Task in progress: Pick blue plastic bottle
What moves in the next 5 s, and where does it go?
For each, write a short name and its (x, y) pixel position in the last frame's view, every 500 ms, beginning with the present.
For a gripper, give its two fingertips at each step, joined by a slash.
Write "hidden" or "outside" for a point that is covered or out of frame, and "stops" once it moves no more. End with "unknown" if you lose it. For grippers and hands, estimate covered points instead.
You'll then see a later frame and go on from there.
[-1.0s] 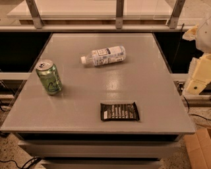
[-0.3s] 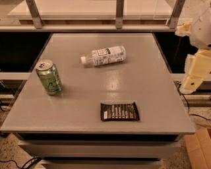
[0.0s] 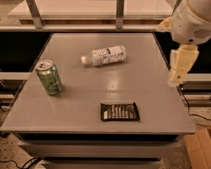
robot gripper: (172, 85)/(157, 30) (161, 81)/(143, 29) (149, 74)/(131, 23) (135, 68)/(115, 18) (122, 65)/(102, 17) (118, 67)/(101, 22) (114, 69)/(100, 28) (111, 72)/(100, 33) (109, 74)/(100, 39) (108, 72)/(101, 43) (106, 69)/(100, 49)

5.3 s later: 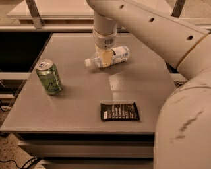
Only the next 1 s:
clear plastic bottle with blue and white label: (109, 57) (108, 49) (108, 41)
robot gripper: (105, 67)/(100, 53) (105, 60)/(100, 45) (105, 52)/(99, 38)

